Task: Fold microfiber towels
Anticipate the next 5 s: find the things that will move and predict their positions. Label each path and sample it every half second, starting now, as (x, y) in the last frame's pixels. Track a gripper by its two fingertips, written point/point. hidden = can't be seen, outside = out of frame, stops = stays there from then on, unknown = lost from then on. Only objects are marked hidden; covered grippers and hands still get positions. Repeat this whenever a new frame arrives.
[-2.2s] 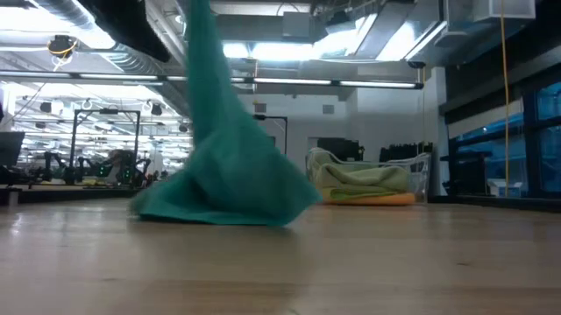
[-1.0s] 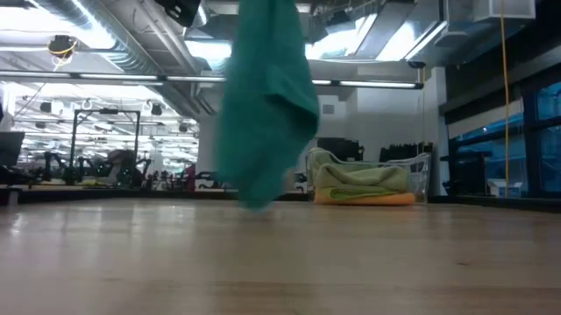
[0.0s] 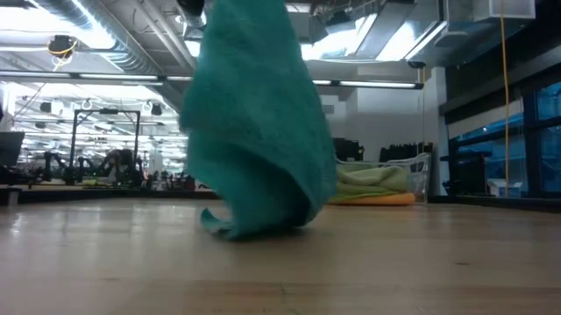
teal microfiber towel: (257, 124) (238, 122) (232, 118) (231, 119) (234, 116) (236, 111) (241, 97) (241, 94) (232, 100) (224, 114) (212, 132)
robot's left gripper: outside outside outside (245, 22)/(245, 15) (225, 65)/(227, 61) (205, 75)/(205, 75) (187, 102)/(185, 101) (184, 104)/(183, 103) (177, 73)/(177, 73) (179, 39)/(179, 39) (164, 50)/(164, 50)
robot's right gripper: outside outside outside outside outside outside outside outside outside (290, 7)/(290, 7) (284, 43)/(284, 43)

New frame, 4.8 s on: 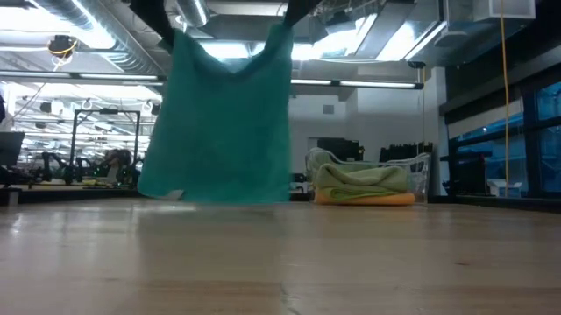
teal microfiber towel: (220, 129) (201, 138) (184, 146) (173, 151) (162, 156) (156, 160) stops
robot's left gripper: (176, 44)/(176, 44) (159, 50)/(159, 50) (159, 50)/(159, 50) (158, 50)/(158, 50) (159, 50)/(159, 50) (155, 61)/(155, 61) stops
robot's right gripper: (287, 26)/(287, 26) (280, 73)/(280, 73) (278, 84)/(280, 83) (242, 105)/(251, 104) (191, 143)/(204, 144) (177, 164)/(193, 157) (179, 189)/(195, 179) (180, 183)/(193, 175) (189, 185)/(199, 179) (184, 188)/(196, 180) (190, 192)/(202, 184)

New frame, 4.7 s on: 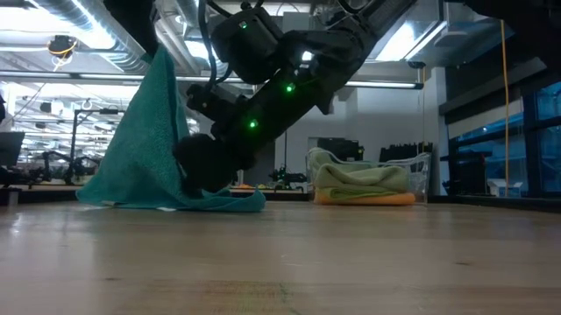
teal microfiber towel: (156, 162) (156, 162) (157, 160) (174, 152) (240, 128) (246, 82) (230, 125) (202, 142) (174, 166) (161, 177) (170, 182)
robot's left gripper: (157, 60)/(157, 60) (157, 60)/(157, 60) (157, 60)/(157, 60) (160, 59)/(160, 59) (168, 56)/(168, 56) (196, 13)/(196, 13) (178, 47)/(178, 47) (129, 76)/(129, 76) (69, 107)/(69, 107) (45, 128)/(45, 128) (79, 151)/(79, 151)
robot's right gripper: (185, 188)/(199, 179) (187, 187)/(198, 180) (188, 183)/(193, 180) (235, 122)/(235, 122) (295, 44)/(295, 44) (306, 13)/(306, 13) (292, 43)/(292, 43) (288, 77)/(288, 77) (294, 155)/(294, 155) (257, 140)/(257, 140) (265, 154)/(265, 154)

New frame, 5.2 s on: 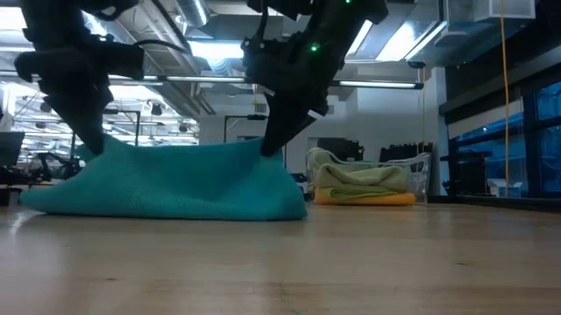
teal microfiber towel: (174, 184) (178, 186) (175, 194) (168, 203) (168, 203) (168, 203) (168, 203) (168, 203) (168, 203) (168, 203) (176, 202)
robot's left gripper: (98, 152)/(98, 152) (113, 156)/(113, 156) (112, 171)/(112, 172) (117, 161)/(116, 163) (117, 141)/(114, 140) (113, 138)/(110, 139) (123, 135)/(120, 136) (126, 134)/(123, 135) stops
robot's right gripper: (265, 155)/(265, 155) (274, 157)/(274, 157) (278, 168)/(281, 166) (280, 167)/(286, 163) (332, 150)/(336, 147) (286, 172)/(293, 180) (292, 182)/(303, 188) (282, 203)/(293, 209) (272, 206)/(283, 212) (269, 206)/(280, 211) (276, 203)/(277, 203)

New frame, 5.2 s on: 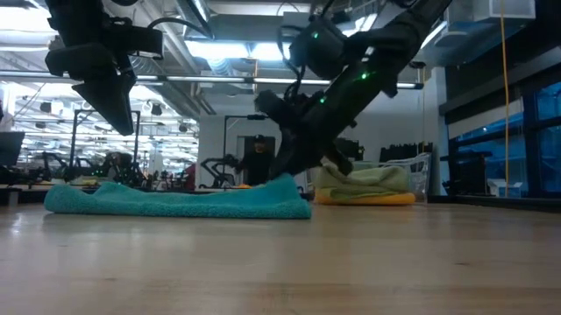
teal microfiber towel: (181, 202) (199, 203) (193, 204) (193, 204) (193, 204) (193, 204) (189, 218) (145, 220) (123, 219) (123, 219) (136, 211)
robot's left gripper: (130, 133)/(127, 134) (131, 133)/(129, 134) (131, 133)/(129, 134) (172, 128)/(172, 126) (269, 155)/(272, 153) (299, 205)/(303, 205) (235, 256)/(234, 251) (85, 208)/(72, 203) (119, 175)/(115, 170) (109, 186)/(104, 181) (115, 188)/(111, 184)
robot's right gripper: (270, 180)/(270, 180) (296, 185)/(297, 185) (302, 186)/(312, 188) (304, 128)/(313, 131) (334, 71)/(342, 75) (342, 69)/(349, 73) (353, 73)/(360, 77) (360, 91)/(365, 95) (268, 148)/(263, 146) (201, 198)/(192, 189) (178, 229)/(178, 217)

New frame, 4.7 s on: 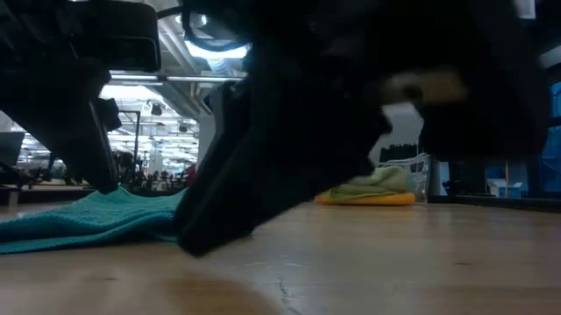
teal microfiber towel: (123, 219) (145, 207) (147, 207) (149, 208) (149, 208) (149, 208) (158, 196) (194, 184) (231, 168) (225, 154) (216, 175)
robot's left gripper: (110, 188)/(105, 184) (103, 181)/(98, 177) (77, 164)/(69, 158) (94, 160)/(89, 154) (95, 160)/(91, 154) (95, 161)/(91, 155) (95, 161)/(90, 155) outside outside outside outside
robot's right gripper: (191, 239)/(180, 225) (180, 217)/(185, 208) (194, 170)/(201, 158) (219, 220)/(220, 207) (216, 216)/(218, 204) (212, 219)/(216, 206) (210, 199)/(211, 198) (232, 158)/(232, 157) (315, 84)/(315, 84) (249, 74)/(249, 75) (230, 107)/(231, 108)

